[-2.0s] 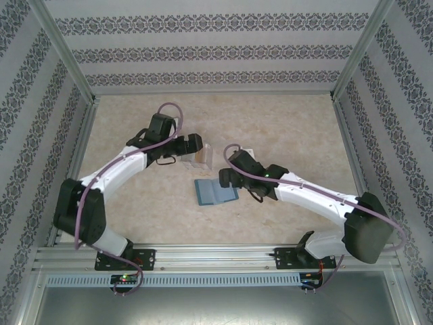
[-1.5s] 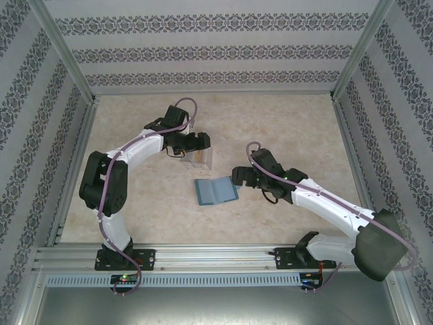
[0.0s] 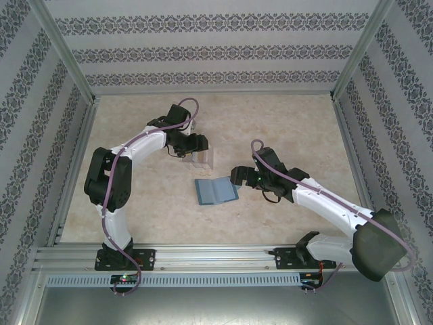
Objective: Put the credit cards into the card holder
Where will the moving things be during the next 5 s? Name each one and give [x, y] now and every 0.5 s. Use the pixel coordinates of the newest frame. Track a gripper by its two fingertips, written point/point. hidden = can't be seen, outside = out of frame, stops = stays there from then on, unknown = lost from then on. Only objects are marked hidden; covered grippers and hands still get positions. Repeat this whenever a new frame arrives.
blue credit card: [194, 154] [198, 153] [197, 150] [194, 146] [200, 146] [208, 144] [211, 145] [213, 147] [215, 148] [216, 148] [218, 156]
robot's left gripper: [193, 152]/[206, 149] [196, 151]/[201, 150] [197, 152]/[197, 152] [187, 141]/[188, 141] [190, 143]/[190, 143] [202, 145]/[202, 145] [206, 148]/[206, 148] [207, 148]/[207, 148] [208, 149]/[208, 149] [208, 148]/[209, 148] [202, 152]/[210, 148]
robot's right gripper: [235, 176]/[257, 180] [234, 177]/[255, 181] [234, 177]/[255, 181] [231, 170]/[250, 174] [220, 155]/[234, 159] [215, 148]/[220, 154] [217, 151]/[219, 154] [216, 151]/[219, 154] [217, 152]/[219, 155] [220, 151]/[222, 154] [222, 158]/[222, 158]

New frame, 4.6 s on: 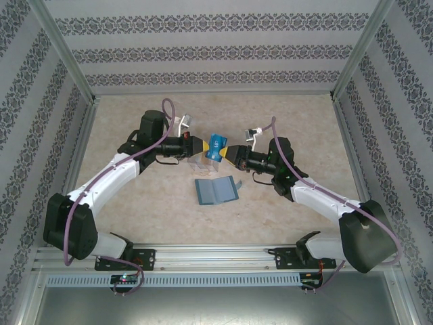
teal card holder wallet: [216, 190] [216, 190] [216, 190] [216, 191] [217, 191] [216, 193] [213, 195] [210, 197] [207, 197] stops
blue credit card: [216, 148] [219, 161] [224, 187] [221, 191] [217, 192] [214, 192] [210, 194] [207, 195] [202, 195] [198, 196] [198, 196]
robot's left gripper: [209, 148]/[209, 148] [198, 153]/[208, 150] [186, 186]/[195, 185] [183, 192]/[191, 192] [183, 192]/[192, 192] [182, 192]/[194, 192] [183, 192]/[192, 192] [183, 193]/[187, 192] stops
robot's right gripper: [220, 152]/[221, 154] [224, 163]/[224, 163] [230, 193]/[230, 193] [225, 194]/[225, 194] [222, 193]/[222, 193] [220, 193]/[220, 193] [214, 196]/[215, 196] [211, 198]/[212, 198] [205, 199]/[206, 199] [201, 198]/[206, 200] [202, 197]/[205, 198]

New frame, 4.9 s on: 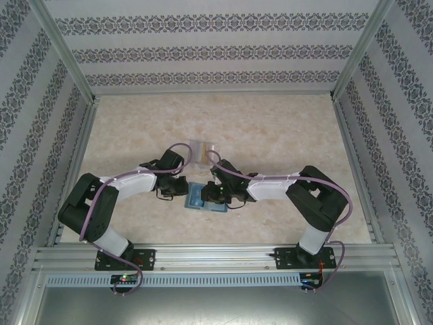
robot's right gripper: [202, 198]/[206, 198] [201, 196]/[208, 198] [200, 196]/[207, 198] [200, 197]/[205, 198] [203, 194]/[210, 195] [212, 190]/[221, 191] [221, 194]/[232, 196] [220, 197]/[230, 198] [221, 196]/[230, 198] [219, 198]/[227, 199] [219, 198]/[227, 199]

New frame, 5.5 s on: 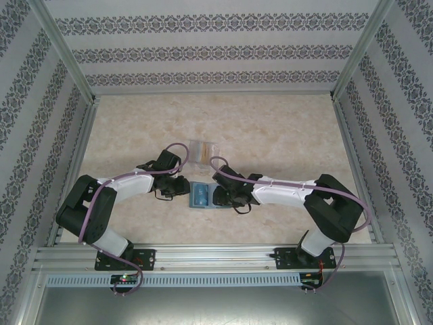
robot's right gripper: [217, 200]/[226, 200] [217, 199]/[226, 200] [213, 199]/[222, 200] [205, 198]/[213, 198] [189, 196]/[197, 196] [206, 191]/[217, 192] [218, 198]/[229, 200] [217, 199]/[226, 200] [215, 201]/[224, 202] [210, 199]/[217, 200] [206, 196]/[214, 198]

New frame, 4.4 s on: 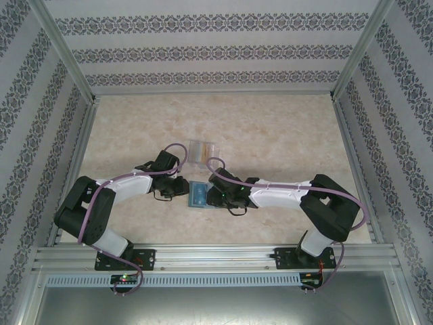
robot's left gripper: [183, 193]/[188, 192] [183, 193]/[188, 192] [183, 193]/[188, 192] [183, 193]/[188, 192] [183, 193]/[188, 192] [183, 193]/[188, 192] [183, 193]/[188, 192] [183, 193]/[188, 192] [183, 193]/[188, 192] [182, 195]/[190, 193] [174, 195]/[187, 190]
robot's right gripper: [211, 199]/[219, 201] [207, 197]/[214, 198] [215, 195]/[224, 198] [216, 198]/[226, 201] [215, 199]/[225, 203] [217, 200]/[224, 202] [217, 200]/[223, 202] [216, 199]/[222, 201] [210, 194]/[216, 196] [200, 191]/[206, 192] [194, 191]/[201, 193]

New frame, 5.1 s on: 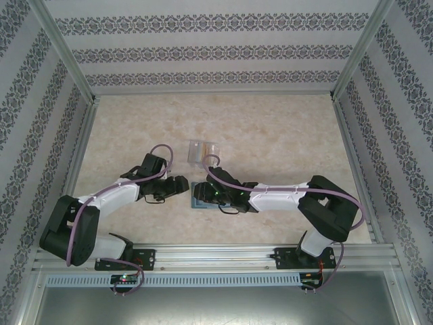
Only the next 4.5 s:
robot's left gripper: [172, 193]/[187, 188] [168, 187]/[186, 181] [168, 180]/[188, 173] [179, 149]/[198, 143] [190, 148]/[207, 144] [196, 149]/[212, 147] [197, 151]/[214, 150] [199, 153]/[210, 153] [199, 151]/[207, 151] [201, 150]/[201, 150]
robot's right gripper: [196, 191]/[203, 193] [194, 200]/[201, 200] [196, 181]/[205, 180] [223, 159]/[245, 159] [240, 163]/[262, 162] [245, 163]/[267, 164] stops

